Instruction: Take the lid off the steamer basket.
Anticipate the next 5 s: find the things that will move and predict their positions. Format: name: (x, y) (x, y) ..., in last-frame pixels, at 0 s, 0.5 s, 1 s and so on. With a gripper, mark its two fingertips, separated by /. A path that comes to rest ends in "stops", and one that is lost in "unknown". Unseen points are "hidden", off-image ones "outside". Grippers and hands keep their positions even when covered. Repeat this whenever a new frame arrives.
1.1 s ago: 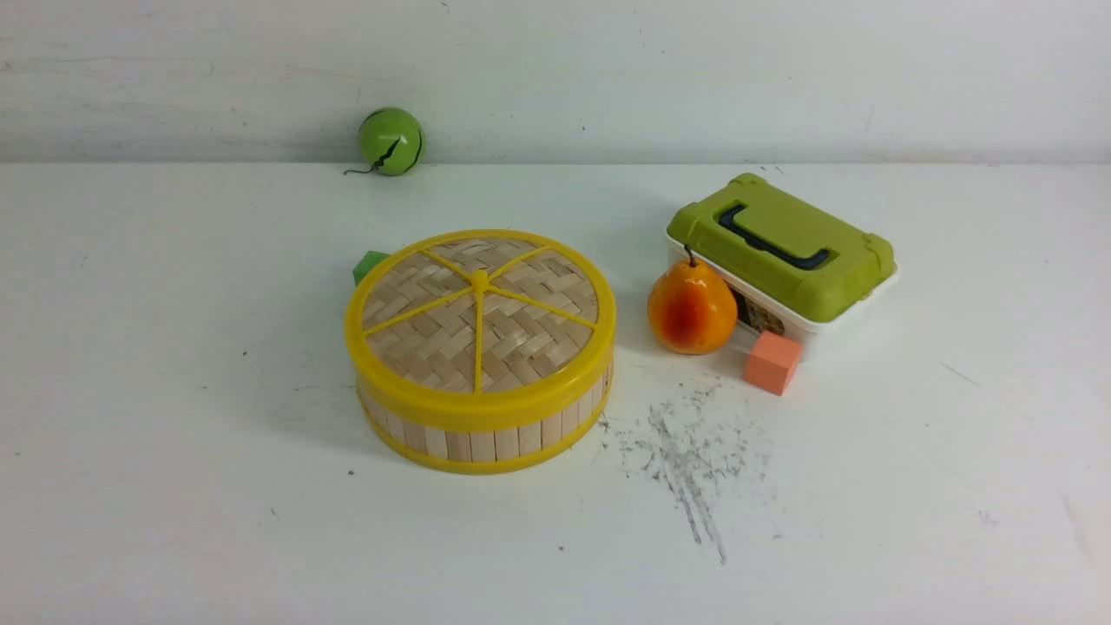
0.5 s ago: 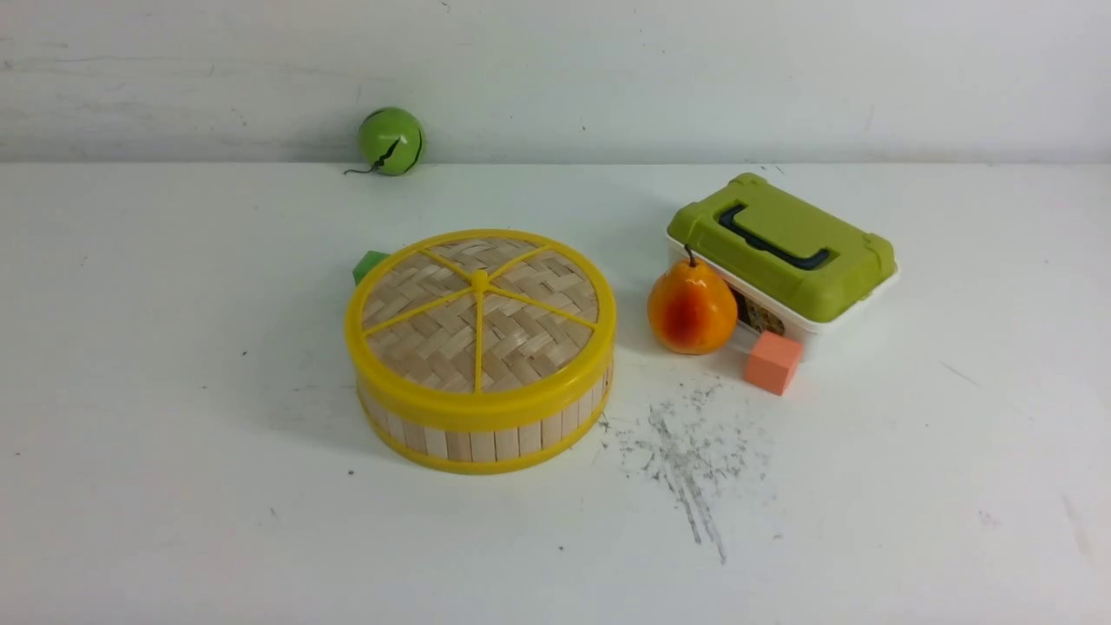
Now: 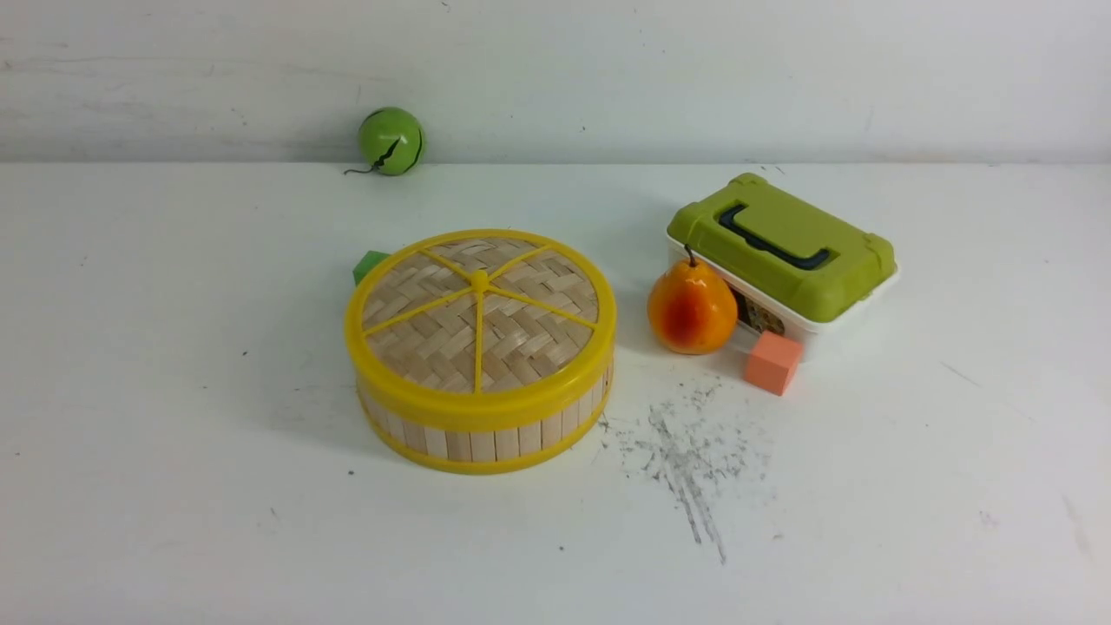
yellow-rimmed woven steamer lid: (481, 325) (481, 325) (481, 325) (481, 325) (481, 325) (481, 325) (481, 325) (481, 325) (486, 310) (523, 199) (764, 175)
robot's right gripper: outside outside outside outside (1086, 226)/(1086, 226) (769, 103)/(771, 102) (529, 234)/(548, 224) (443, 271)/(490, 250) (473, 285)/(489, 279) (481, 172)/(497, 166) (756, 75)/(774, 68)

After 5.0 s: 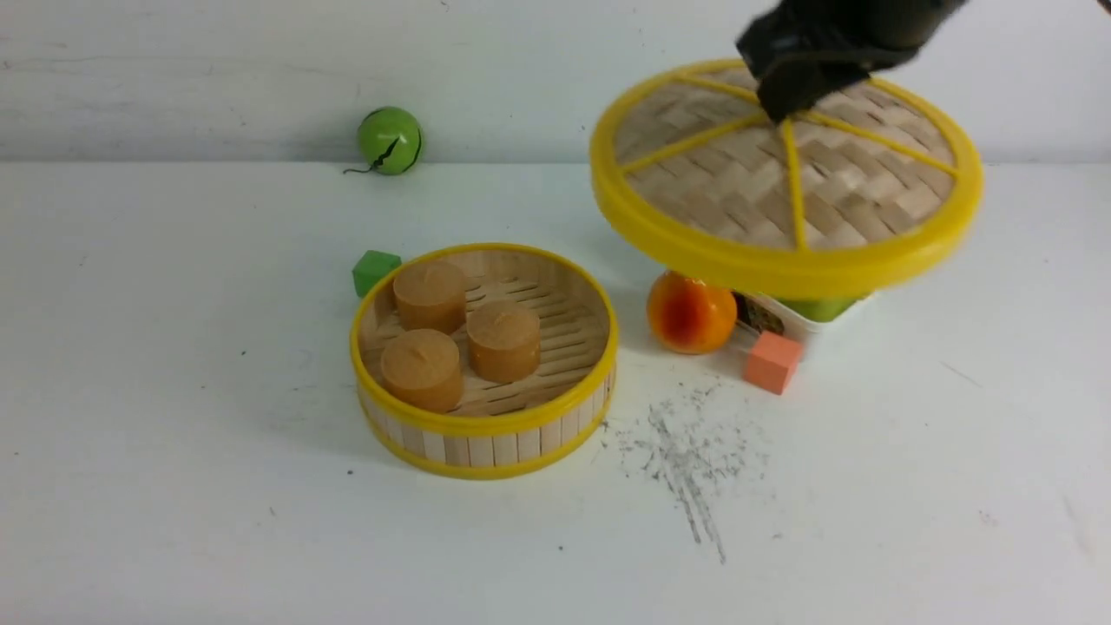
yellow-rimmed woven steamer lid: (785, 175) (845, 417) (804, 467) stops
orange cube: (774, 363) hidden (778, 330) stops
robot's right gripper: (770, 96)/(787, 89) (833, 443)/(850, 437) (801, 425)/(817, 422) (848, 283)/(908, 275) (1108, 342)/(1108, 342) outside outside outside outside stops

